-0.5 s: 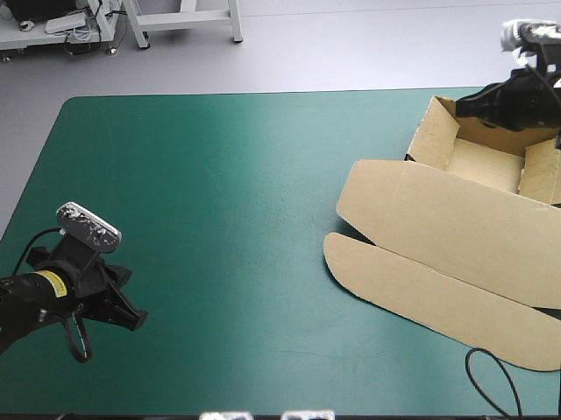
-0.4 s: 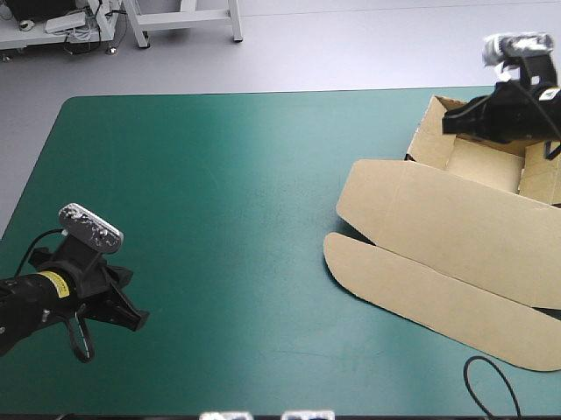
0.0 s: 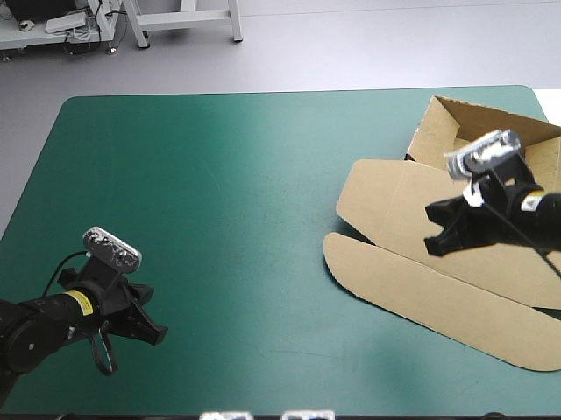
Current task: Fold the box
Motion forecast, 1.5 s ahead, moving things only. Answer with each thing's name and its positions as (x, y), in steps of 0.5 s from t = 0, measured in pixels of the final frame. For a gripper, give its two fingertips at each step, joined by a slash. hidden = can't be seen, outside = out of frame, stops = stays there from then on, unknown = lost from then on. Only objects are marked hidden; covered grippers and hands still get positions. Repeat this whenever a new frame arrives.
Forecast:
left gripper: (167, 330)/(153, 291) (164, 353)/(153, 306) (168, 361)/(156, 313) (170, 365)/(158, 318)
right gripper: (426, 241)/(427, 209) (432, 349)/(440, 296) (432, 364)/(443, 311) (431, 373)/(445, 319)

